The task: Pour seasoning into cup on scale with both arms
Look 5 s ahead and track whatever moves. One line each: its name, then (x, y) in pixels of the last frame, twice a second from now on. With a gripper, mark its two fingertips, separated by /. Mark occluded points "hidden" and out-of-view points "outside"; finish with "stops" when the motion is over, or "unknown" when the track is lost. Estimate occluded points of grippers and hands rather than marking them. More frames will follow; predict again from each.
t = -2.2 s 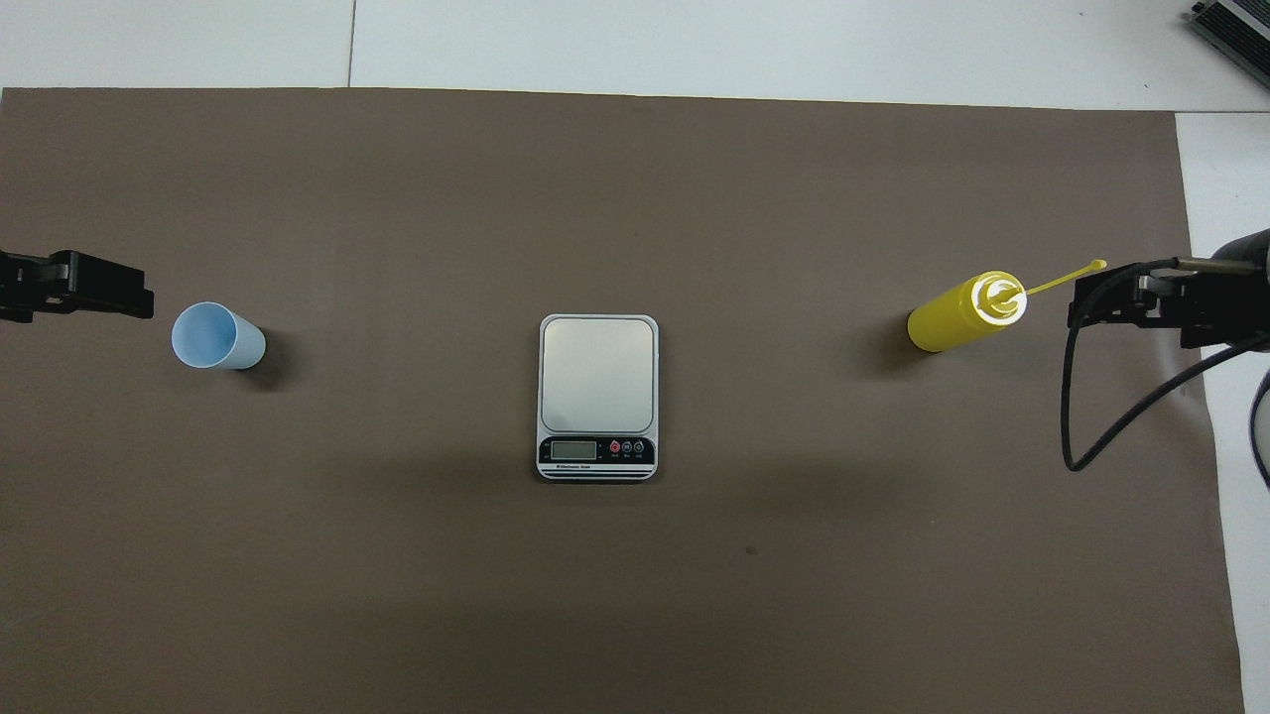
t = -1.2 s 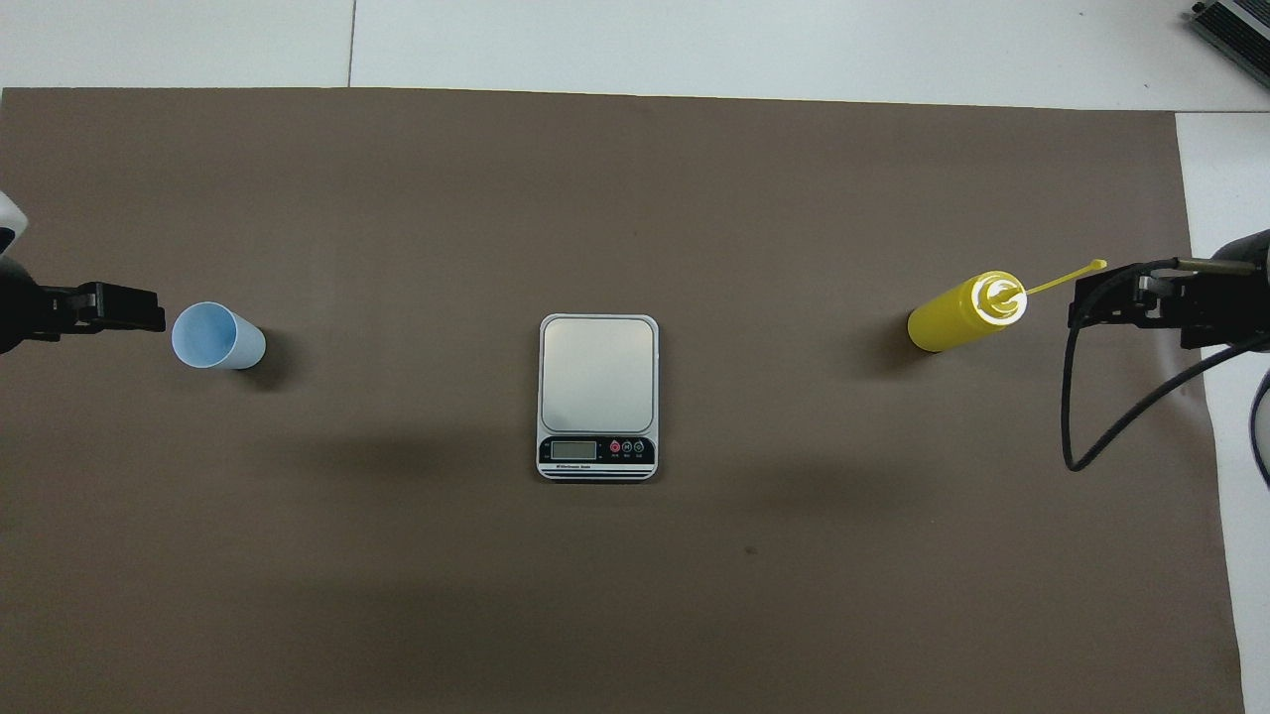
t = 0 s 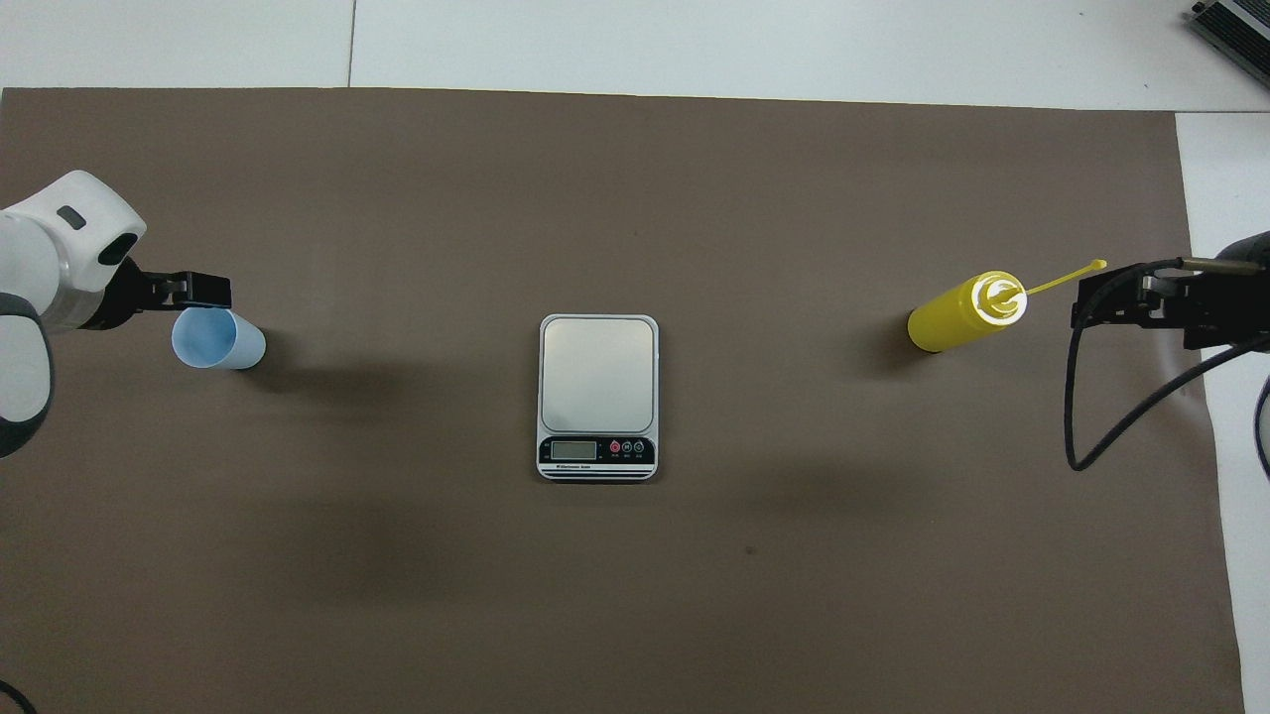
light blue cup: (216, 335) (216, 335) (216, 335) (216, 335) (217, 335) (219, 334) (234, 326) (284, 317) (343, 320) (406, 334) (466, 345)
robot's left gripper: (220, 294)/(141, 301) (252, 314)/(177, 321) (273, 326)/(202, 332) (273, 324)/(202, 330) (272, 327)/(219, 332) (254, 328)/(244, 329) (251, 319)/(247, 319) (326, 304)/(321, 305) (404, 312)/(400, 314) (450, 315)/(446, 317) (498, 313)/(494, 315)

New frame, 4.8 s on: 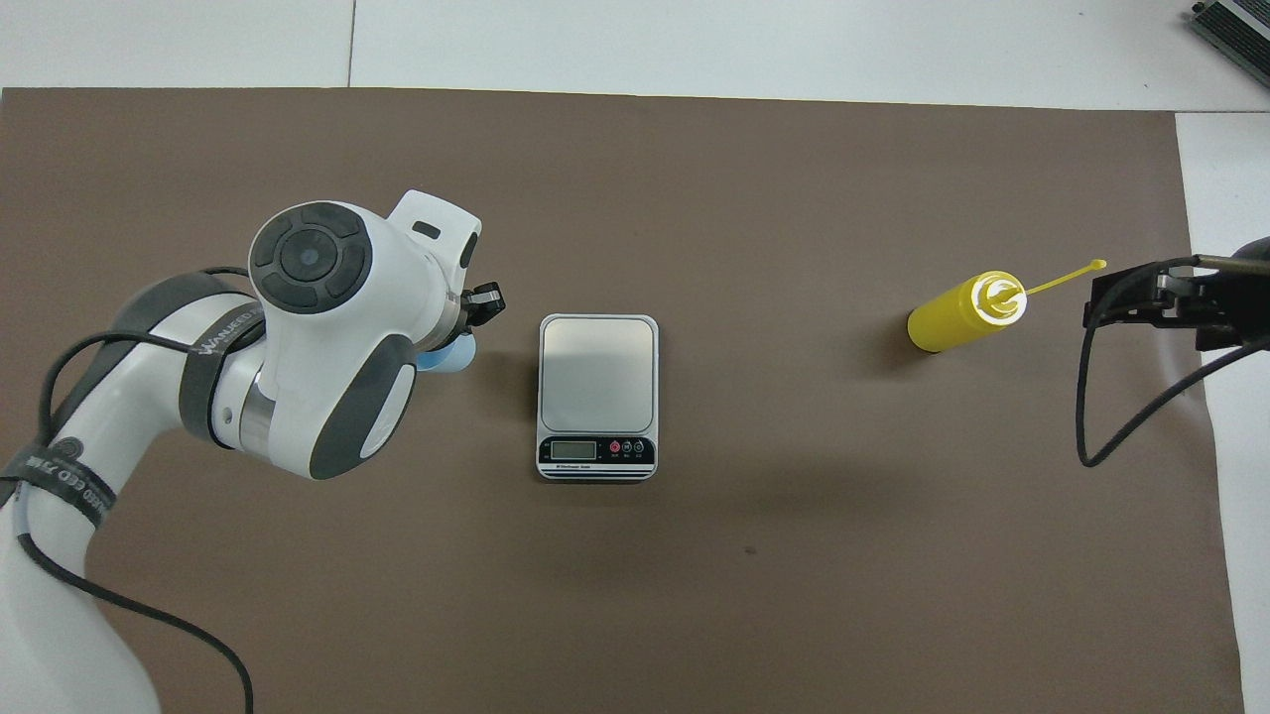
light blue cup: (441, 341) (496, 349) (522, 353) hidden hidden hidden hidden hidden (579, 371) stops
robot's left gripper: (477, 312)/(473, 314) (526, 317)/(522, 319) (556, 332)/(552, 334) (575, 345)/(570, 347) (587, 343)/(583, 345) (594, 339)/(589, 341) (605, 335)/(583, 347) (614, 317)/(570, 342) (586, 289)/(540, 317) (455, 243)/(398, 270) (251, 227)/(183, 245)
robot's right gripper: (1207, 335)/(1100, 314) (1207, 335)/(1100, 314) (1207, 337)/(1100, 316) (1208, 337)/(1101, 316) (1208, 337)/(1101, 316) (1208, 337)/(1101, 316) (1206, 339)/(1099, 320) (1205, 339)/(1099, 321) (1194, 325)/(1091, 316) (1157, 330)/(1072, 341) (1136, 330)/(1072, 359)

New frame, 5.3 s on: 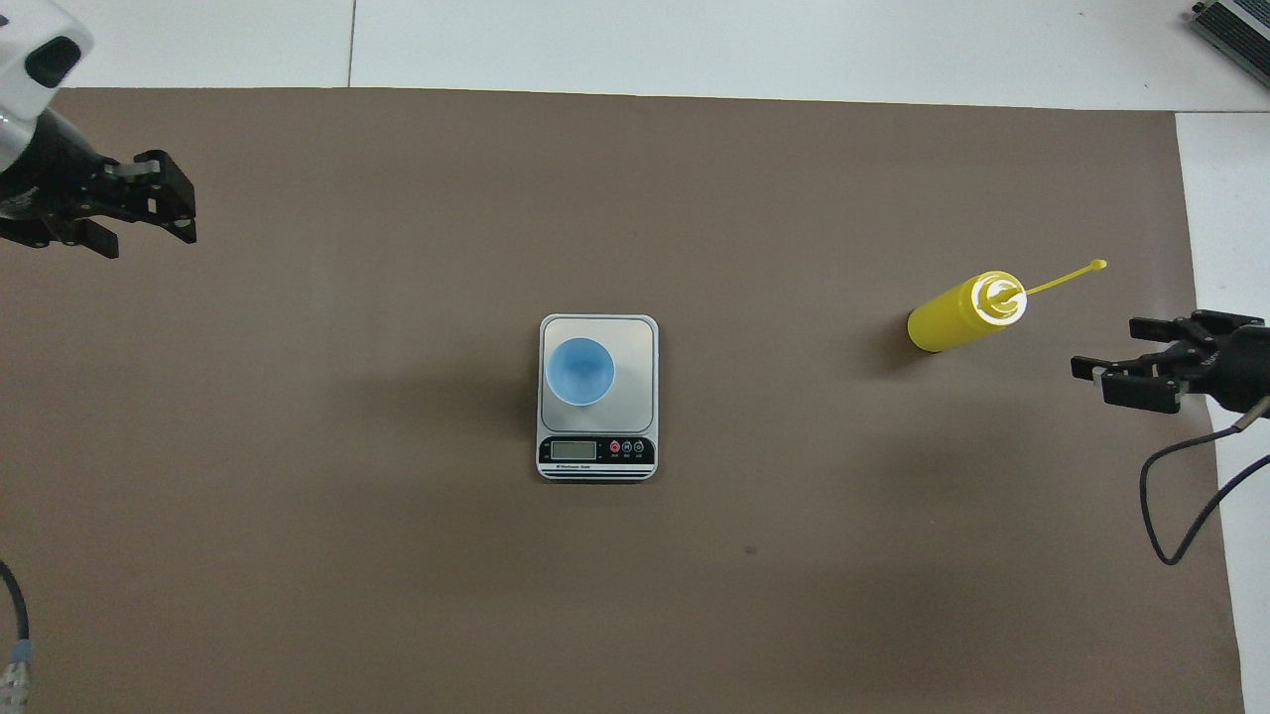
yellow squeeze bottle: (966, 311) (966, 311) (966, 311) (966, 311) (966, 311) (966, 310) (965, 306) (934, 286) (894, 268) (838, 263) (794, 267)
robot's left gripper: (156, 231)/(85, 246) (141, 287)/(57, 301) (162, 351)/(71, 366) (155, 367)/(55, 383) (121, 357)/(12, 373) stops
robot's right gripper: (1127, 322)/(1074, 361) (1090, 319)/(1048, 362) (1041, 304)/(1004, 354) (996, 290)/(959, 339) (967, 292)/(931, 338) (967, 280)/(931, 327) (950, 283)/(926, 314) (927, 269)/(905, 297) (876, 255)/(851, 285) (837, 245)/(811, 278) (785, 259)/(761, 295)

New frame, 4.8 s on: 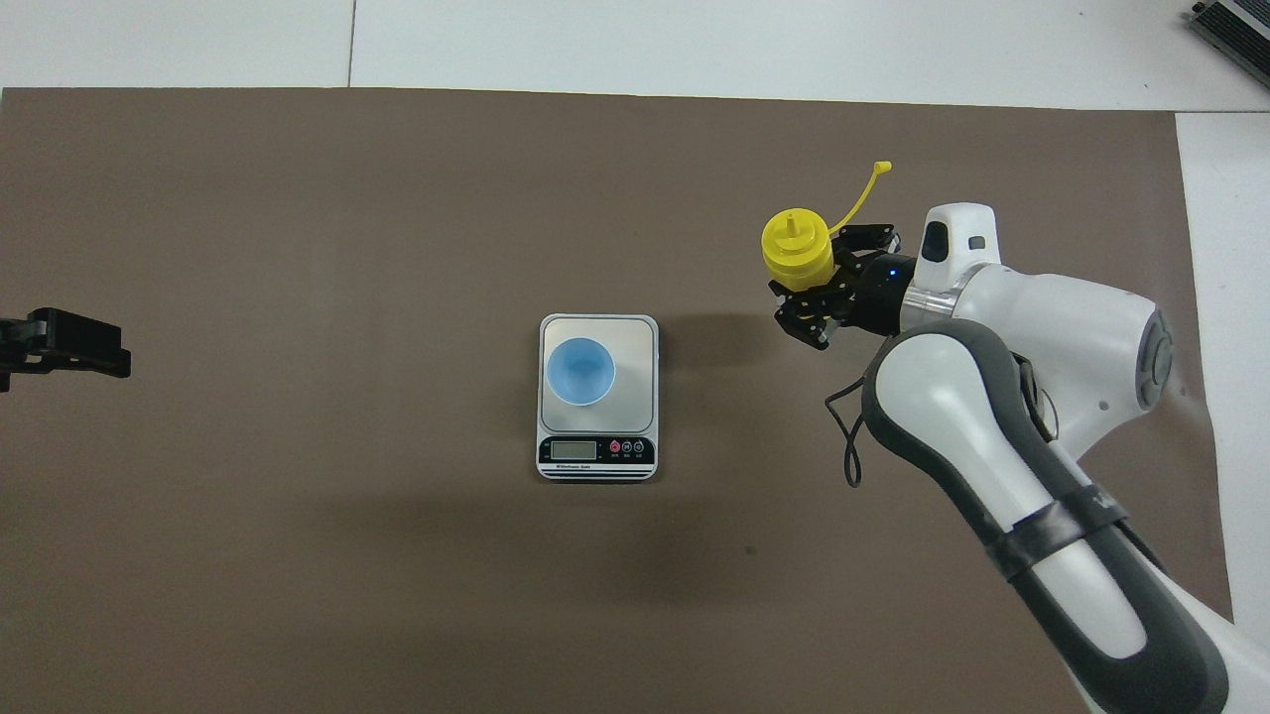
yellow squeeze bottle: (802, 264) (775, 277) (735, 298) (715, 310) (722, 317) (708, 321) (700, 314) (700, 312) (694, 332) (700, 339) (709, 334)
robot's right gripper: (801, 250)/(774, 284) (771, 266)/(748, 304) (743, 283)/(724, 323) (735, 285)/(721, 326) (722, 292)/(715, 333) (706, 295)/(707, 335) (699, 282)/(703, 319) (698, 294)/(704, 325) (694, 308)/(701, 334) (703, 304)/(711, 329) (714, 299)/(721, 324)

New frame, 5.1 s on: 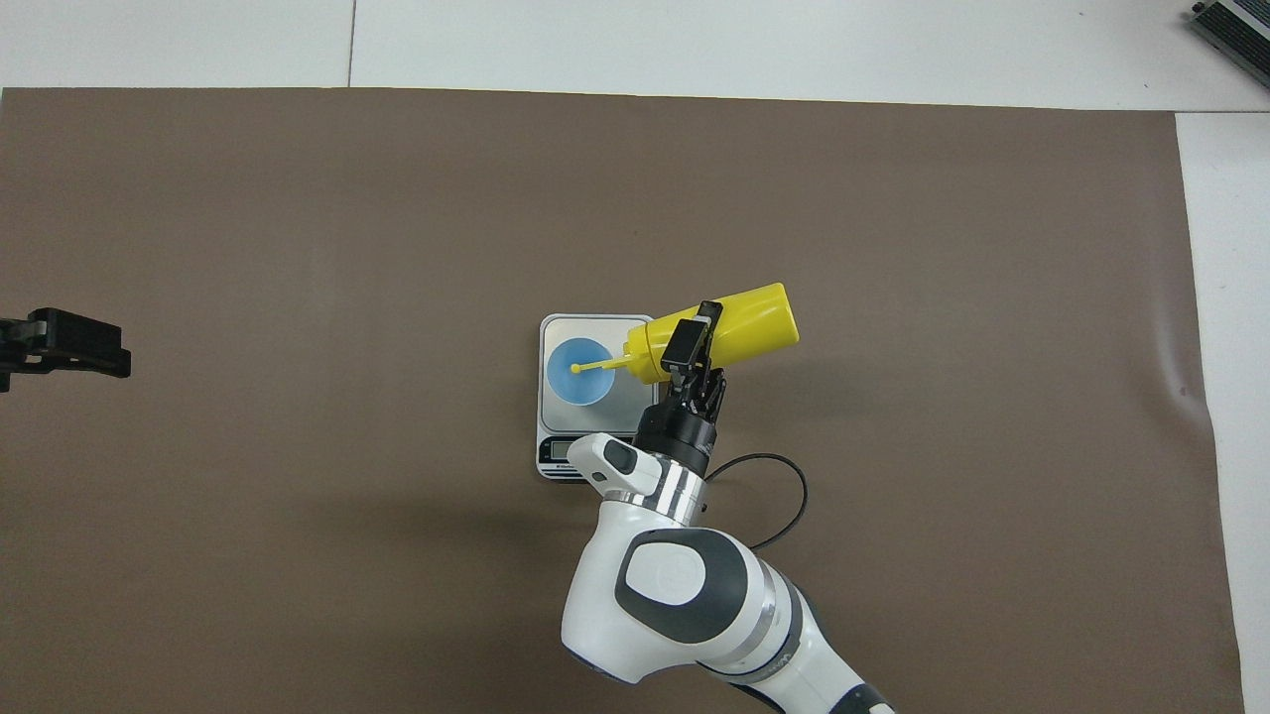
yellow squeeze bottle: (710, 333) (717, 323) (738, 303) (772, 281) (790, 273) (805, 261) (838, 248) (880, 242) (937, 254) (963, 282) (967, 305)
robot's right gripper: (714, 299)/(721, 324) (714, 298)/(716, 322) (752, 265)/(740, 298) (781, 254)/(755, 289) (818, 242)/(784, 275) (834, 241)/(792, 266) (868, 231)/(827, 256) (903, 232)/(868, 258) (939, 242)/(908, 270) (954, 269)/(928, 297) (949, 285)/(926, 312)

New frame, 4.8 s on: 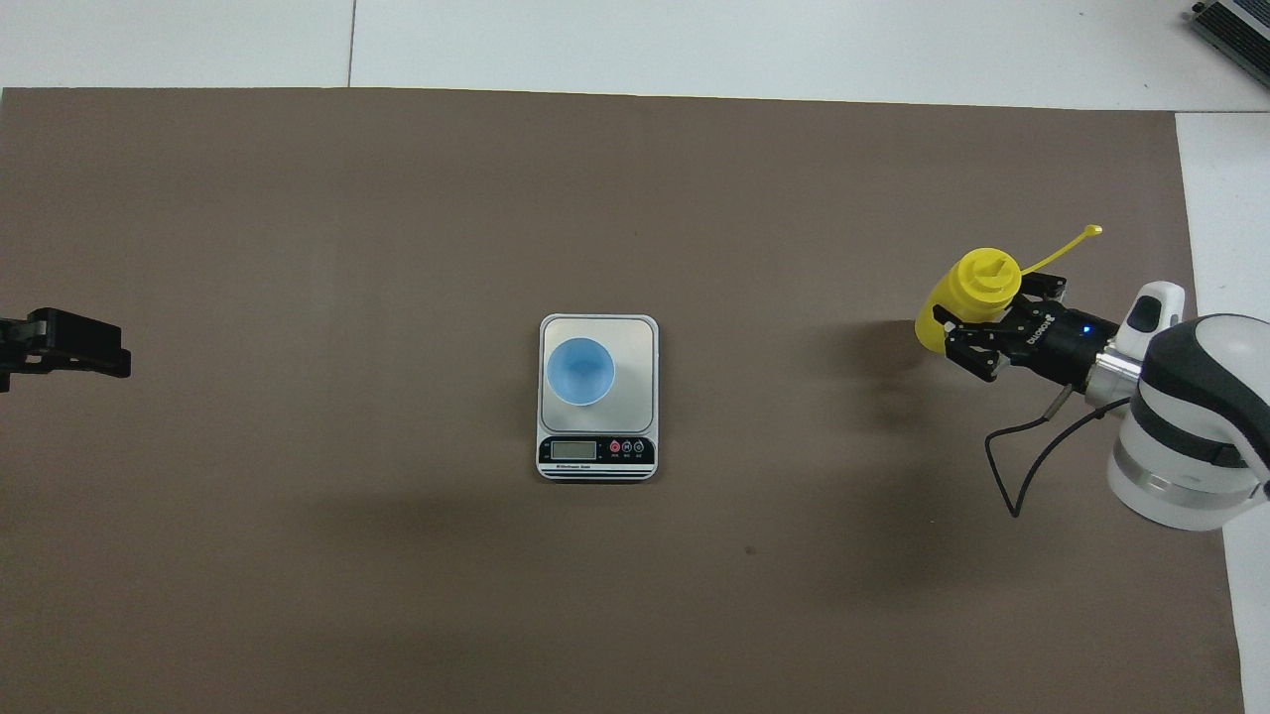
yellow squeeze bottle: (968, 299) (964, 317) (970, 320) (979, 326) stops
robot's right gripper: (954, 281)/(930, 307) (948, 297)/(927, 324) (977, 282)/(935, 334) (999, 291)/(960, 346) (1005, 309)/(971, 368) (1053, 333)/(1023, 393) (1132, 317)/(1092, 377) (1168, 323)/(1115, 375) (1143, 306)/(1068, 342) (1154, 289)/(1055, 300) (1188, 287)/(1080, 292)

